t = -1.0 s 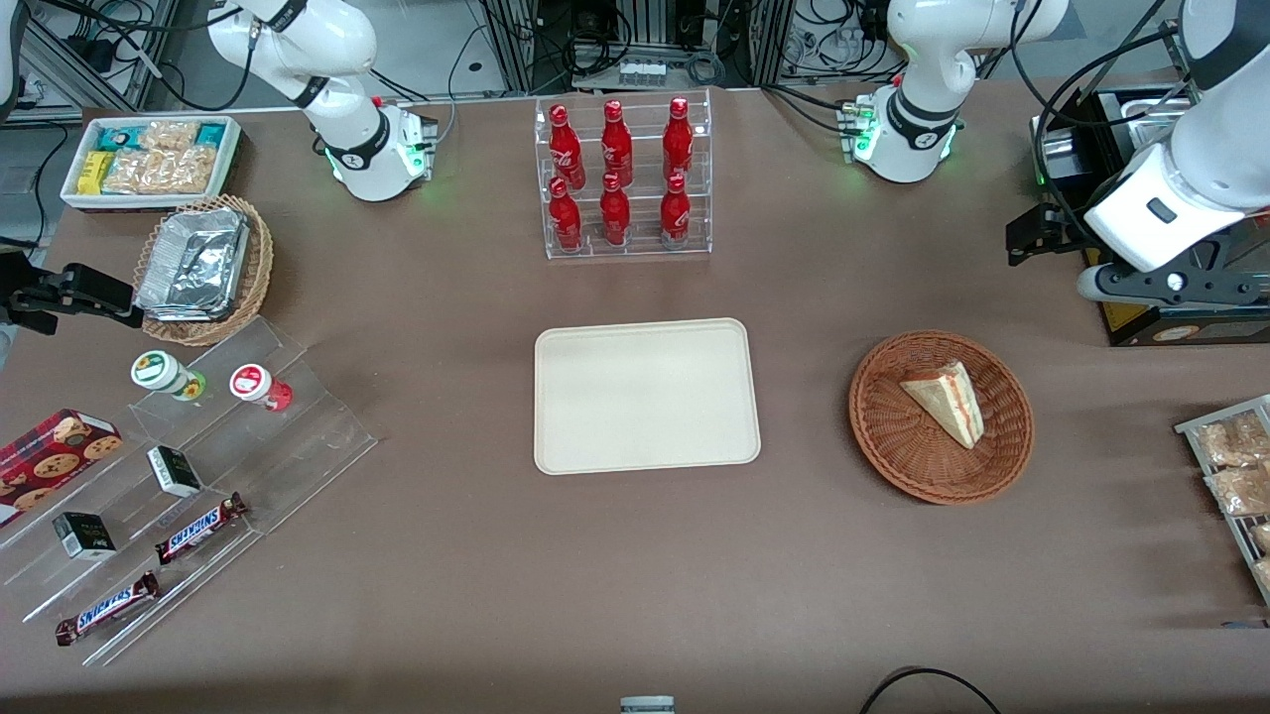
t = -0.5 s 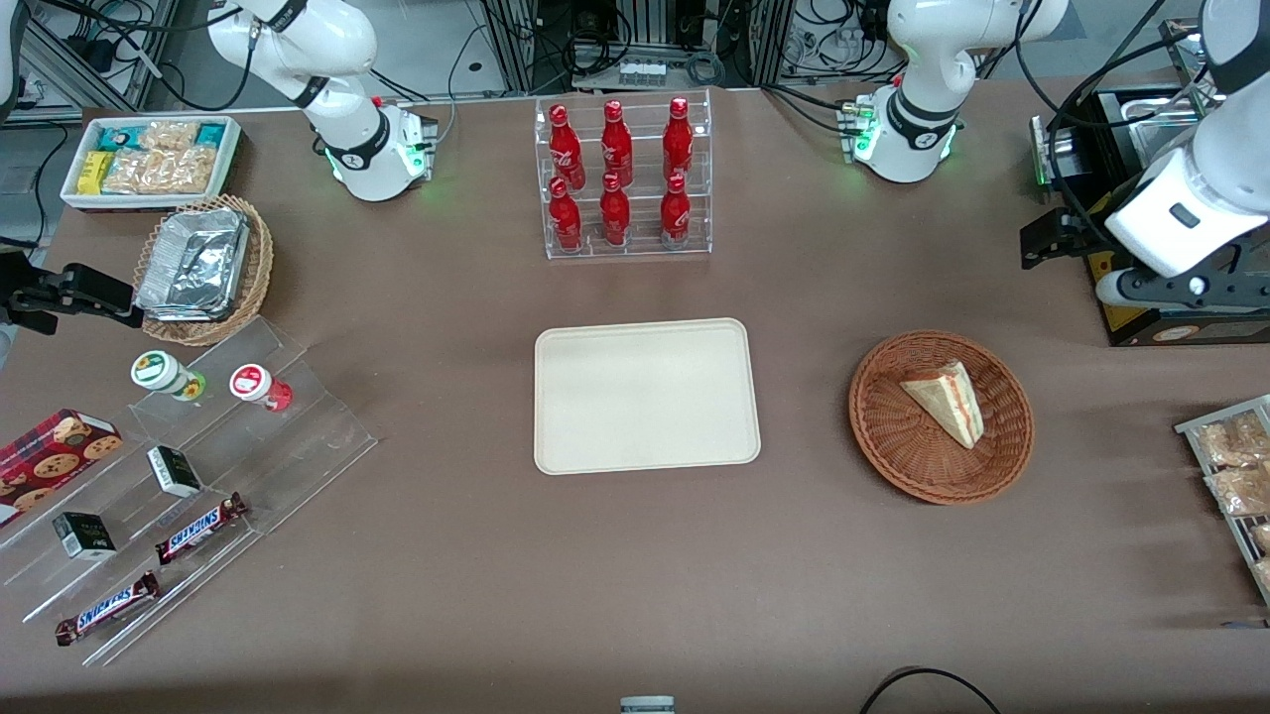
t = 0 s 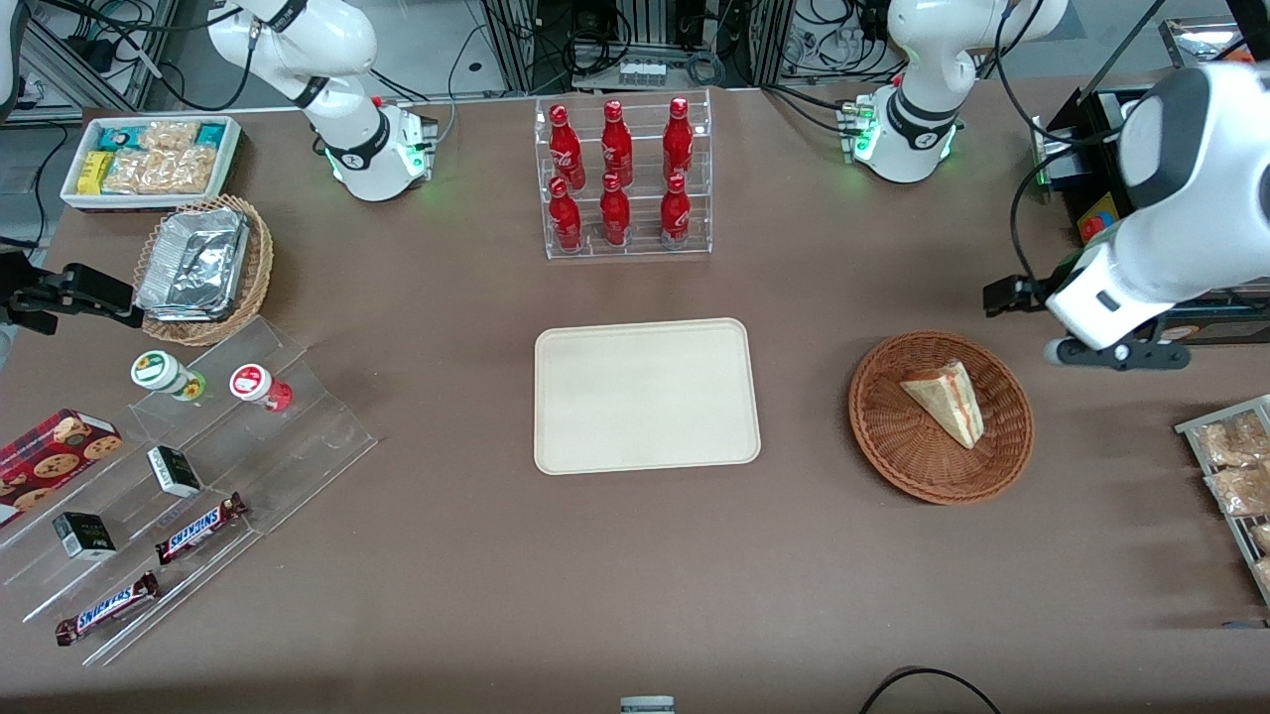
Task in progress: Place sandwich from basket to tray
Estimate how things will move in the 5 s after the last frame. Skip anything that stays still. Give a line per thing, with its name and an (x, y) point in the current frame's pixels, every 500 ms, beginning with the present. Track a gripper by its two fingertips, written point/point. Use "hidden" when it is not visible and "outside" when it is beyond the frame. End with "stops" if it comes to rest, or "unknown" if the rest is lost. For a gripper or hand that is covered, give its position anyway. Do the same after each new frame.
triangular sandwich: (947, 401) (947, 401) (947, 401) (947, 401) (947, 401) (944, 398) (937, 391) (869, 380) (748, 373) (676, 377) (654, 385)
gripper: (993, 309)/(1064, 311) (968, 349)/(1031, 345) (973, 378)/(1024, 352) (961, 395)/(1000, 360) (946, 402)/(980, 365) (930, 401)/(962, 366) (941, 380)/(953, 367) (868, 351)/(877, 346) (736, 335)/(745, 333) (644, 348)/(653, 347) (627, 365)/(636, 364)

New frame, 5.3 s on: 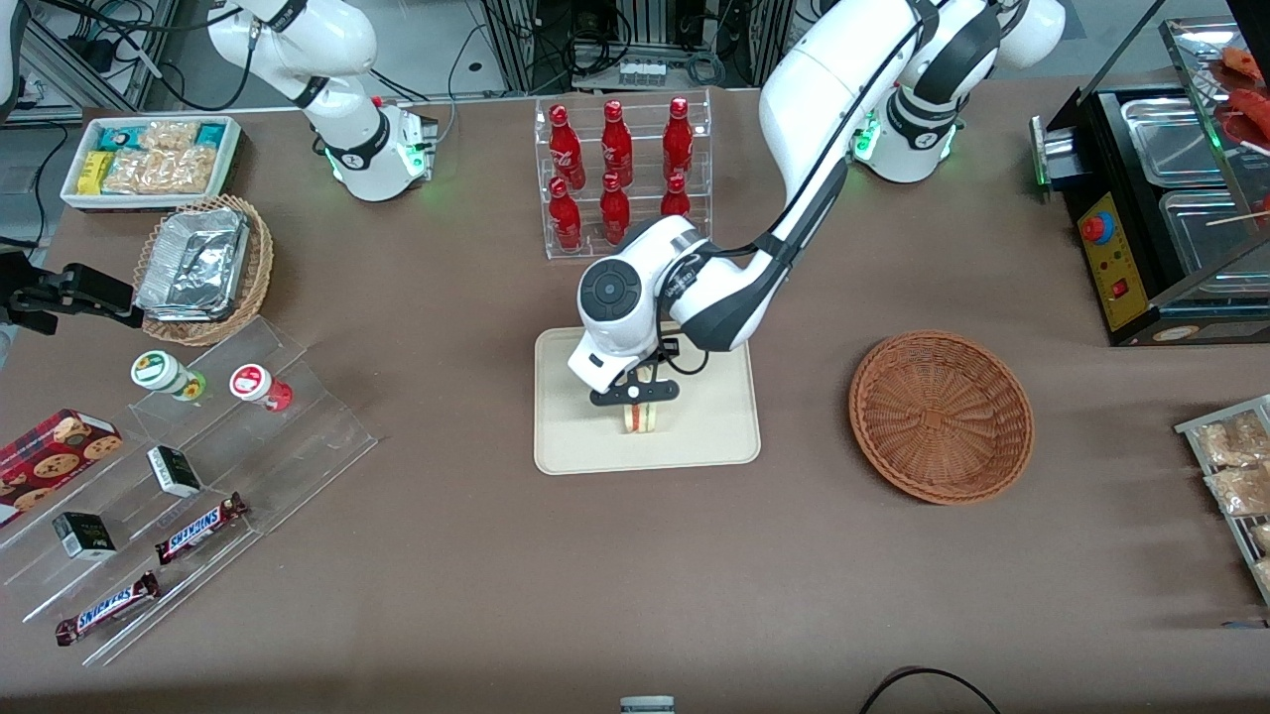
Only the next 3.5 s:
gripper: (638, 366)/(646, 365) (643, 369)/(651, 368) (638, 374)/(658, 370) (618, 372)/(673, 362) (677, 379)/(738, 374) (781, 391)/(847, 389) (867, 367)/(936, 372) (946, 318)/(1018, 327)

